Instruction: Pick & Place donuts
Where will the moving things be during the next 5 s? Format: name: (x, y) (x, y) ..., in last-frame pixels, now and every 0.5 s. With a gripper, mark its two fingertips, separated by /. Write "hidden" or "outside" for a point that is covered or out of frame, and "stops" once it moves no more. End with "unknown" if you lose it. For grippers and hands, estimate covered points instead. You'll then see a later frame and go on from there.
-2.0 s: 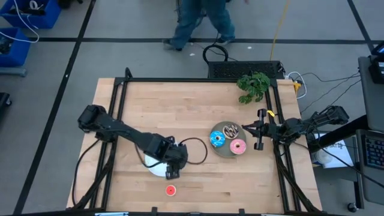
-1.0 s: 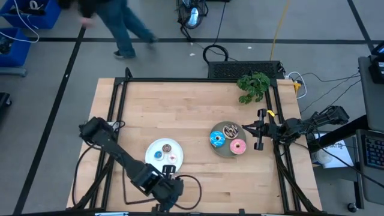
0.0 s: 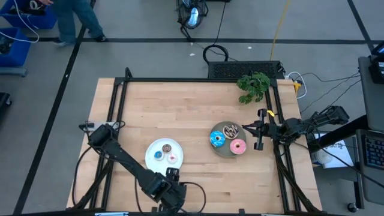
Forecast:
robot's left gripper: (178, 184)/(175, 200) (173, 185)/(170, 200) (174, 184)/(171, 199) (173, 186)/(171, 197) (175, 189)/(173, 197) (169, 175)/(169, 184) (160, 167)/(161, 176) (164, 162)/(164, 170) (164, 161)/(164, 168) (165, 162)/(165, 169) (162, 158)/(162, 171)

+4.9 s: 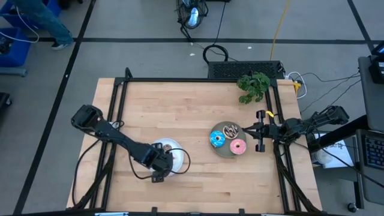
robot's left gripper: (164, 159)/(164, 171) (160, 157)/(161, 168) (158, 160)/(158, 160) (142, 133)/(142, 133) (135, 121)/(135, 121) (144, 121)/(144, 121) (148, 120)/(148, 120) (150, 119)/(150, 119) (150, 116)/(150, 116) (150, 114)/(151, 116) (150, 113)/(150, 116)
robot's right gripper: (242, 129)/(242, 129) (242, 129)/(242, 129) (243, 128)/(243, 128) (244, 124)/(244, 124) (242, 123)/(242, 123) (240, 115)/(240, 115) (240, 115)/(240, 115) (243, 115)/(243, 115) (241, 117)/(241, 117) stops

